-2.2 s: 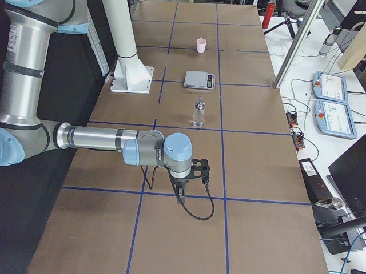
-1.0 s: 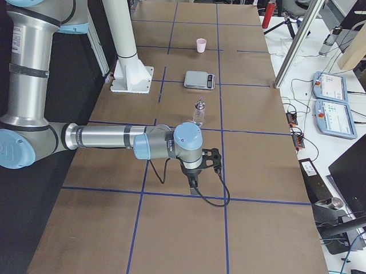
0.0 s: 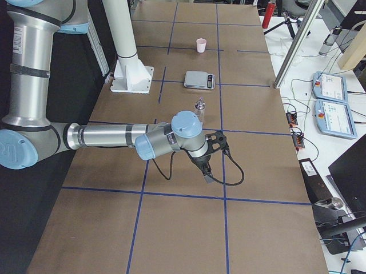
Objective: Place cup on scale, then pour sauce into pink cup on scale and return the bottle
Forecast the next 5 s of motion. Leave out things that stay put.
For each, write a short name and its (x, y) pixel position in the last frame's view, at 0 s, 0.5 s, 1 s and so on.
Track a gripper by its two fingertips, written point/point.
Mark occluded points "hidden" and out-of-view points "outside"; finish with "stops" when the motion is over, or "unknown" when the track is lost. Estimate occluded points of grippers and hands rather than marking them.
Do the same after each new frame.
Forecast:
pink cup: (201, 45) (201, 45) (201, 45) (201, 45) (201, 45) (201, 45) (202, 46) (202, 50) (203, 59) (203, 69) (202, 71)
right gripper (background arm): outside outside outside outside (200, 39)/(200, 37) (201, 40)/(201, 37) (201, 41)/(201, 39) (202, 45)/(202, 44) (202, 55)/(202, 53) (202, 64)/(202, 62) (202, 66)/(202, 64)

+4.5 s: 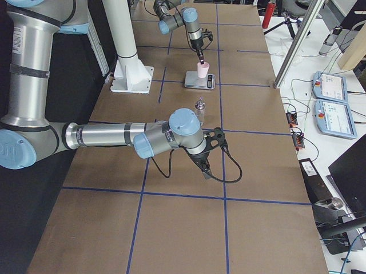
left gripper (foreground arm): (208, 179)/(208, 176) (208, 179)/(208, 176) (208, 177)/(207, 174) (204, 152)/(203, 148) (199, 127)/(199, 122) (191, 99)/(190, 94) (185, 100)/(185, 93) (185, 108)/(186, 98) (185, 116)/(187, 103) (188, 119)/(190, 106) (190, 121)/(193, 108)
right gripper (background arm): (202, 64)/(202, 63) (202, 66)/(202, 64) (201, 65)/(201, 62) (206, 37)/(206, 35) (211, 14)/(210, 12) outside outside outside outside outside outside

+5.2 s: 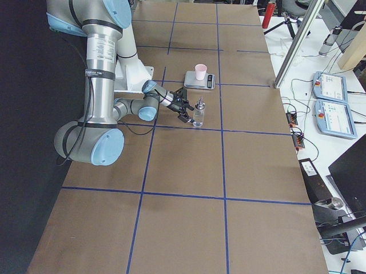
clear glass sauce bottle with metal spout: (198, 114) (198, 114) (198, 114) (198, 114) (199, 113) (200, 112) (203, 105) (205, 98) (207, 92) (208, 86) (207, 82)
left gripper (foreground arm): (192, 122)/(194, 109) (194, 121)/(196, 108) (196, 120)/(198, 108) (198, 120)/(200, 107) (200, 119)/(201, 108) (201, 117)/(203, 107) (205, 109)/(205, 100) (208, 100)/(208, 92) (211, 93)/(209, 86) (212, 87)/(209, 80) (211, 80)/(206, 78)

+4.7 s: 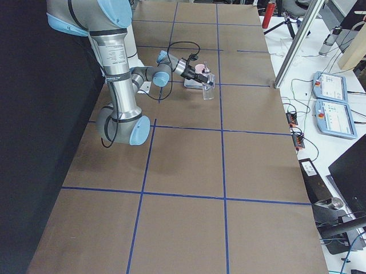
clear glass sauce bottle with metal spout: (208, 84) (207, 81) (207, 79) (208, 79) (209, 78) stops
left gripper (foreground arm): (212, 84)/(209, 78) (211, 78)/(205, 78) (210, 73)/(202, 78) (211, 73)/(201, 80) (212, 71)/(202, 80) (213, 70)/(203, 79) stops

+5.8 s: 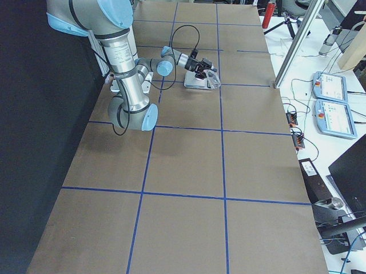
clear glass sauce bottle with metal spout: (212, 77) (208, 76) (205, 76) (202, 93) (201, 102) (201, 106) (201, 110) (201, 112) stops
left gripper (foreground arm): (216, 70)/(206, 76) (213, 75)/(206, 74) (209, 79)/(206, 73) (205, 98)/(204, 90) (204, 107)/(204, 98) (204, 111)/(204, 102) (204, 114)/(204, 105) (204, 117)/(205, 107) (203, 118)/(204, 108) (200, 119)/(201, 108) (198, 121)/(199, 108)

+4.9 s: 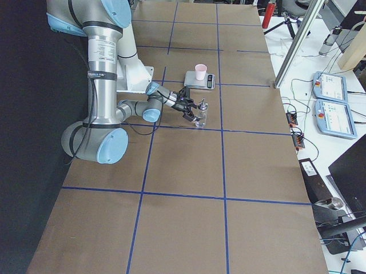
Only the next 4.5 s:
left gripper (foreground arm): (197, 120)/(198, 107) (200, 130)/(200, 119) (202, 140)/(202, 130) (205, 149)/(204, 142) (211, 166)/(210, 161) (206, 187)/(205, 182) (196, 202)/(196, 199) (193, 201)/(193, 198) (193, 197)/(193, 195) (192, 197)/(192, 195)

